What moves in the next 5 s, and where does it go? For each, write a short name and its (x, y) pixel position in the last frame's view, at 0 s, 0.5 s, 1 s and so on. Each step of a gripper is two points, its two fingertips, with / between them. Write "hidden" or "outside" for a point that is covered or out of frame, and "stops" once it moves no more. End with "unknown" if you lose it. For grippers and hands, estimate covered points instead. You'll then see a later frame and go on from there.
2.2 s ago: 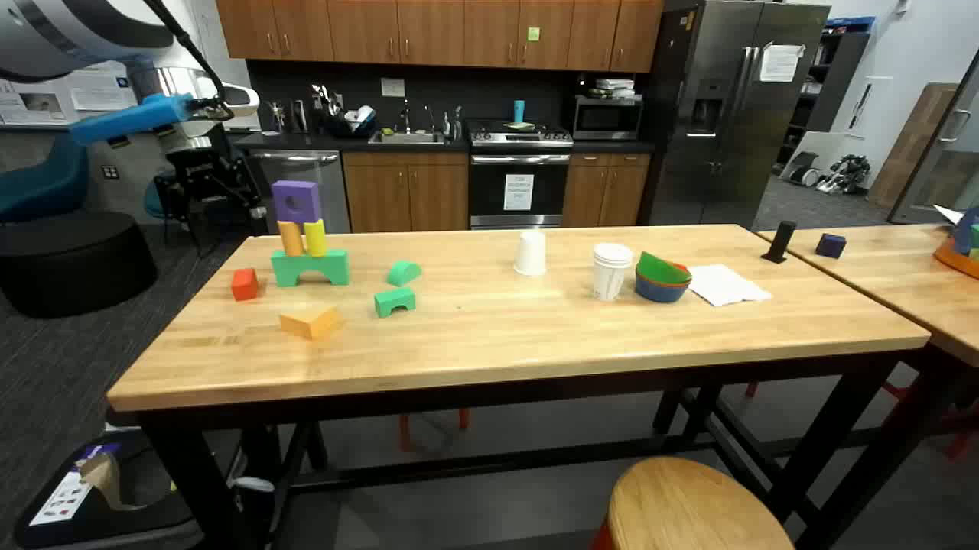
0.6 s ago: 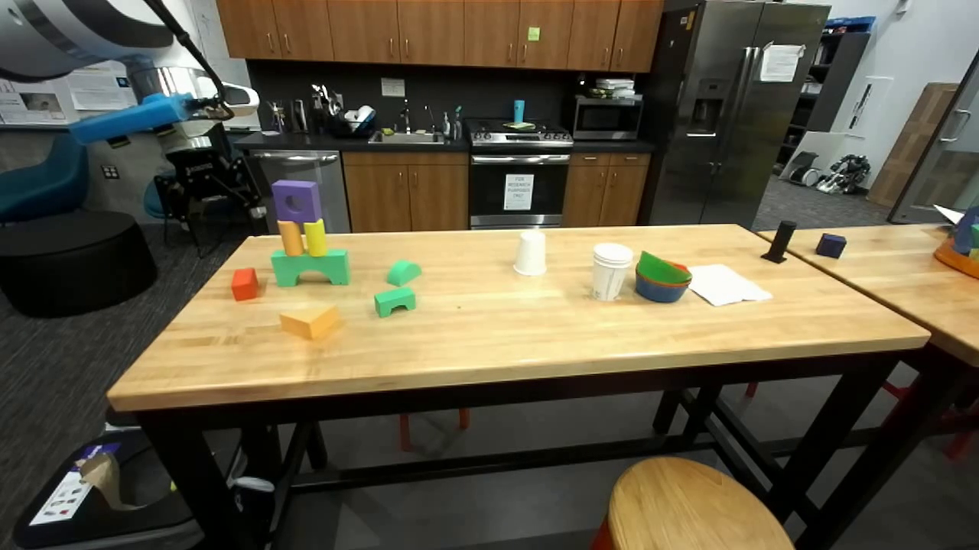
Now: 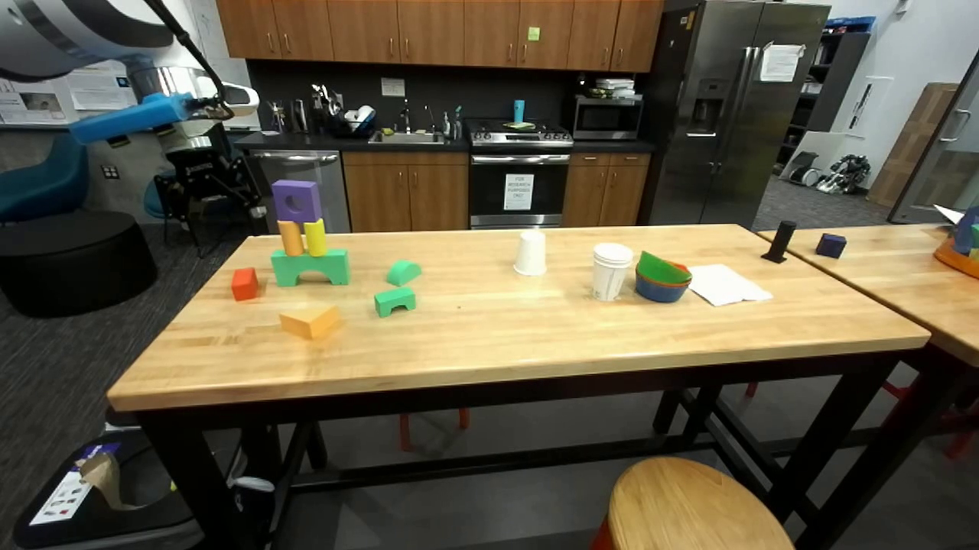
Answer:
gripper: (260, 238)/(209, 248) (260, 238)/(209, 248) (260, 238)/(209, 248) (258, 241)/(206, 251) (256, 256)/(203, 266) (254, 255)/(202, 264) (265, 253)/(216, 265) (261, 257)/(212, 272) (244, 258)/(194, 266) stops

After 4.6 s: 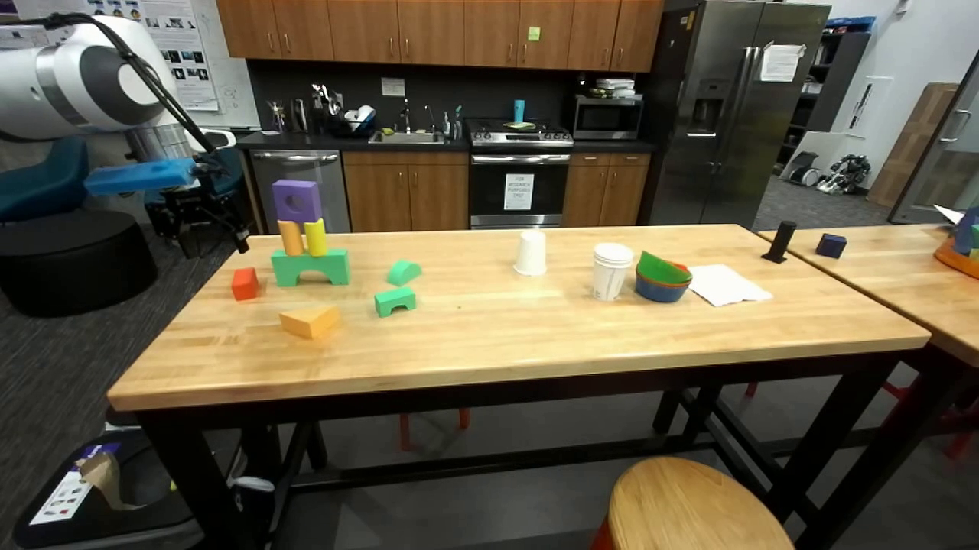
gripper: (245, 254)/(197, 260) (244, 262)/(196, 272) (233, 275)/(184, 288) (240, 277)/(192, 290) (241, 274)/(194, 287) (241, 274)/(194, 287) (241, 274)/(194, 287) (240, 276)/(193, 289) (235, 268)/(189, 281) (240, 268)/(195, 280) (245, 270)/(201, 282)

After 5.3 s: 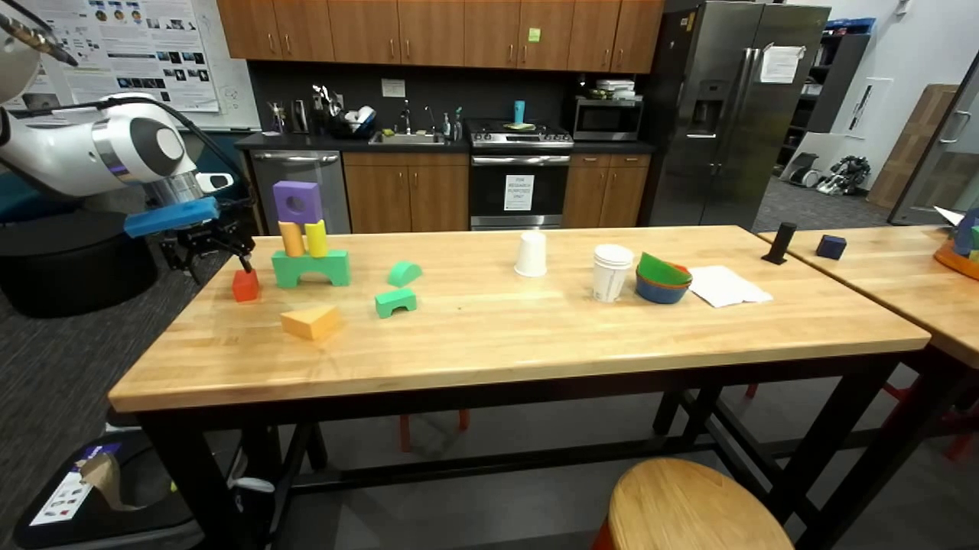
red block: (245, 284) (245, 284) (243, 284) (239, 286) (237, 286) (237, 286) (237, 286) (234, 286) (223, 283) (215, 268) (206, 250)
gripper: (250, 273)/(206, 284) (259, 284)/(216, 294) (255, 280)/(212, 292) (248, 278)/(206, 290) (247, 279)/(204, 291) (251, 286)/(209, 297) (256, 288)/(213, 299) (256, 285)/(216, 295) (238, 282)/(219, 286) (231, 266)/(211, 272) (221, 245)/(200, 251)

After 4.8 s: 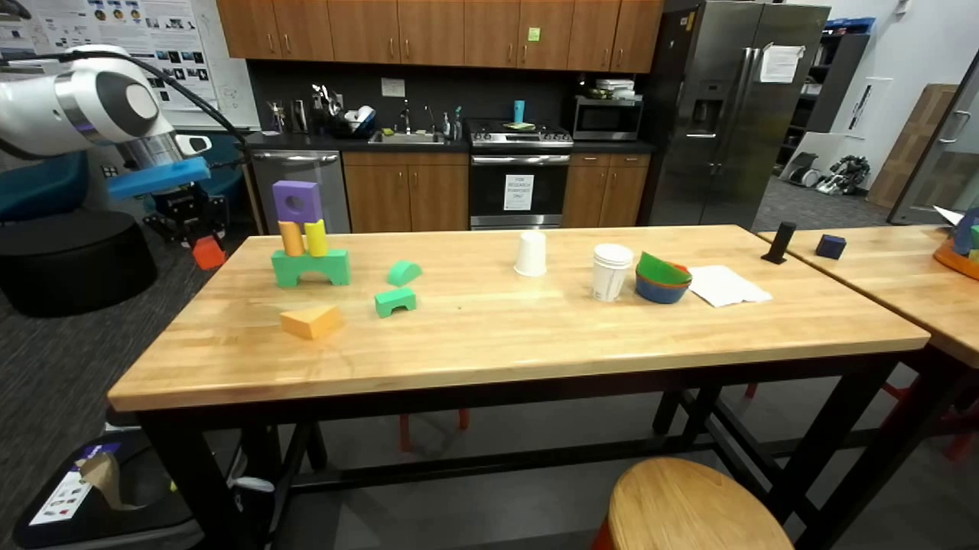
red block: (208, 254) (202, 244) (205, 241) (206, 220) (197, 210) (193, 210) (193, 211) (201, 196) (213, 176) (202, 161) (185, 154)
gripper: (225, 251)/(204, 257) (217, 241)/(196, 249) (218, 242)/(198, 252) (220, 216)/(199, 226) (207, 208)/(187, 219) (202, 209)/(183, 221) (202, 210)/(183, 221) (212, 194)/(194, 205) (222, 173)/(208, 185) (204, 165)/(189, 176) (192, 155)/(175, 163)

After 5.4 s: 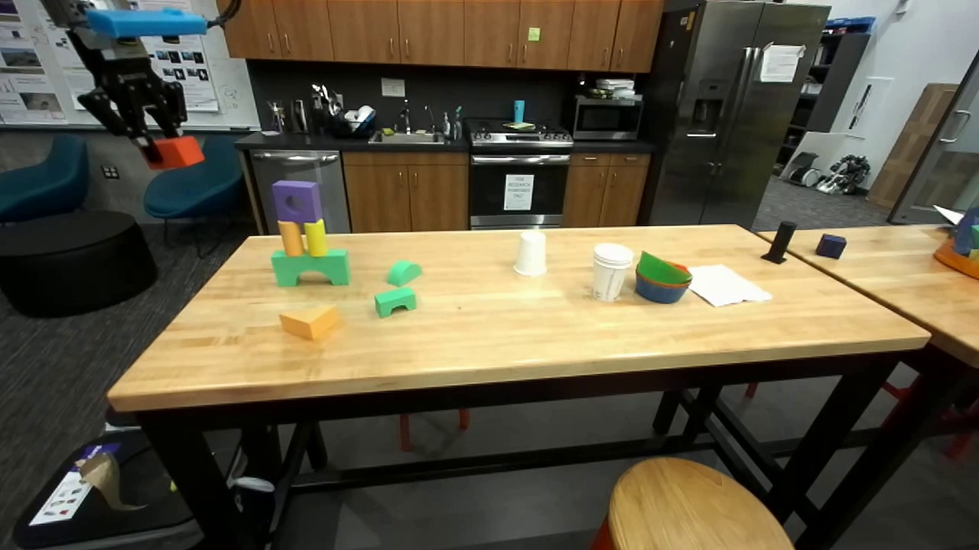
red block: (174, 153) (178, 154) (194, 160) (220, 159) (223, 143) (231, 141) (240, 140) (252, 139) (267, 142) (277, 147) (280, 152)
gripper: (183, 157)/(162, 163) (184, 158)/(163, 164) (198, 164)/(178, 171) (237, 169)/(220, 177) (222, 138)/(207, 147) (229, 134)/(214, 143) (241, 137)/(227, 145) (255, 140)/(242, 148) (270, 142)/(257, 150) (285, 151)/(274, 159) (284, 152)/(273, 160)

